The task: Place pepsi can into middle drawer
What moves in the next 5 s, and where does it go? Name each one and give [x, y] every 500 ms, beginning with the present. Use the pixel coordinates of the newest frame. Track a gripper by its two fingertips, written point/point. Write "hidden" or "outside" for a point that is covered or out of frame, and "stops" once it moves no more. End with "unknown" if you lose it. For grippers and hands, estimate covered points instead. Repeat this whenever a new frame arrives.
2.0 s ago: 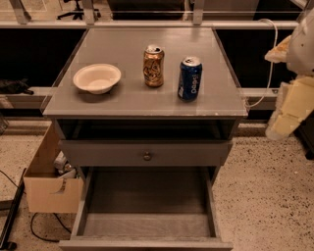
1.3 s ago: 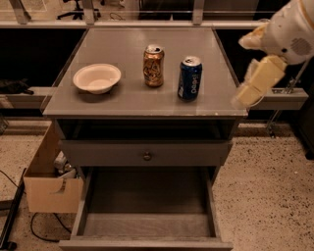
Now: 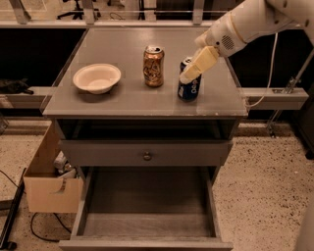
blue pepsi can: [189, 79] [189, 78] [189, 78] [189, 78] [190, 78] [190, 78] [191, 77] [198, 70] [216, 70] [227, 88] [220, 131]
robot gripper with yellow fingers: [183, 80]/[196, 41] [183, 83]/[198, 46] [185, 85]/[201, 48] [184, 79]/[194, 56] [184, 77]/[192, 59] [184, 77]/[192, 59] [185, 76]/[193, 58] [192, 69]/[199, 51] [210, 71]/[217, 49] [222, 90]/[229, 64] [213, 136]/[223, 107]

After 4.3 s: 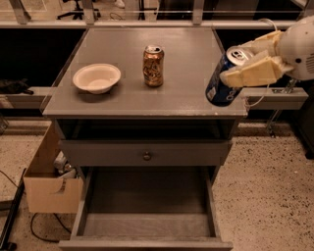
blue pepsi can: [228, 76] [223, 116] [218, 132] [212, 144] [199, 176] [187, 199] [177, 200] [172, 202] [172, 197] [171, 196] [168, 204]
robot gripper with yellow fingers: [223, 78]/[230, 52] [218, 119]/[226, 91] [211, 136]/[221, 109] [205, 147]/[216, 122] [192, 180]/[204, 157] [181, 201]/[192, 181] [170, 203]/[182, 182] [166, 205]/[176, 185] [166, 199]/[176, 181] [165, 197]/[174, 181] [161, 204]/[170, 190]

